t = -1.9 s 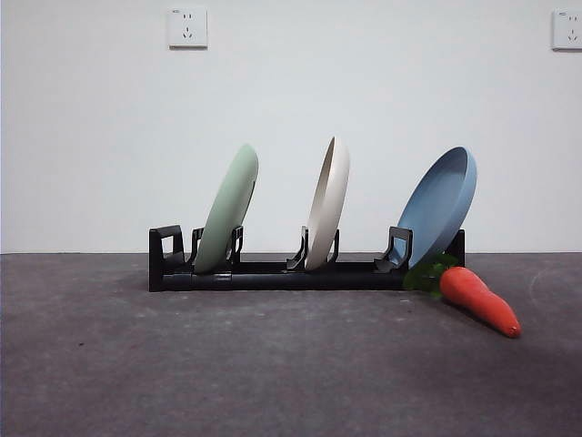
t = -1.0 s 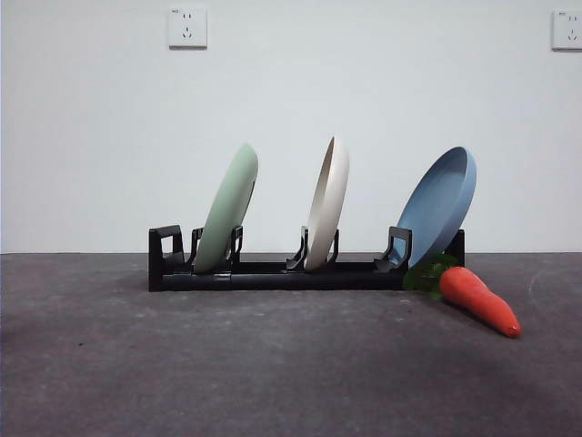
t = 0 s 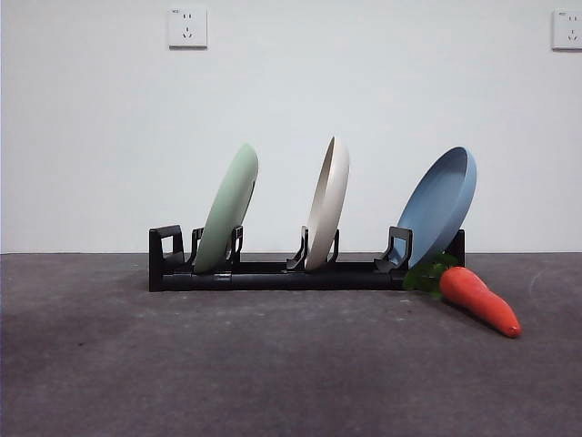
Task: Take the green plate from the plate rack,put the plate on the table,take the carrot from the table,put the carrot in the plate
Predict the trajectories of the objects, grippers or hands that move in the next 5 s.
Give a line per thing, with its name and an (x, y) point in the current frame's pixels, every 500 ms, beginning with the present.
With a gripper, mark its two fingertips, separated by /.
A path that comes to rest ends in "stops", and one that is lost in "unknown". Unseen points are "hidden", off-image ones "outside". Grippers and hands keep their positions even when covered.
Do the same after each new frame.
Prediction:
green plate: (226, 208) (226, 208) (226, 208) (226, 208) (226, 208) (226, 206) (221, 146) (194, 23) (199, 175) (246, 298) (248, 311)
left gripper: outside outside (143, 35)/(189, 4) (198, 126)/(247, 113) (225, 171)/(266, 168) (235, 175)/(254, 175) (238, 147)/(249, 150) outside (218, 184)/(224, 200) (244, 308)/(246, 328) (244, 324)/(261, 355)

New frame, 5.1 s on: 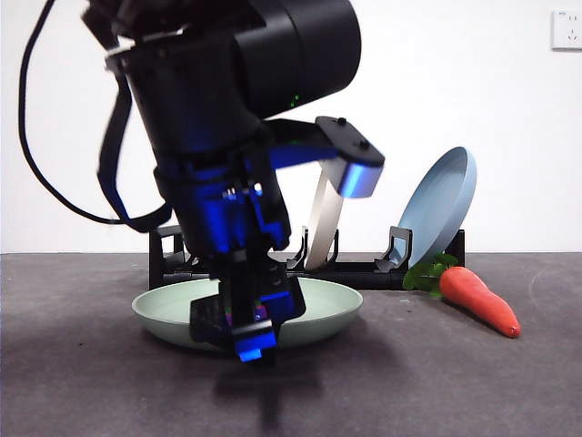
orange carrot with green leaves: (468, 295) (468, 295) (468, 295) (482, 296) (404, 178) (259, 276) (260, 295) (253, 296) stops
right gripper: outside (488, 102)/(563, 146) (433, 269)/(508, 277) (457, 305)/(493, 291) (382, 187)/(422, 179) (242, 291)/(283, 283) (246, 307)/(288, 293) (246, 185)/(315, 203) (473, 0)/(530, 35) outside outside

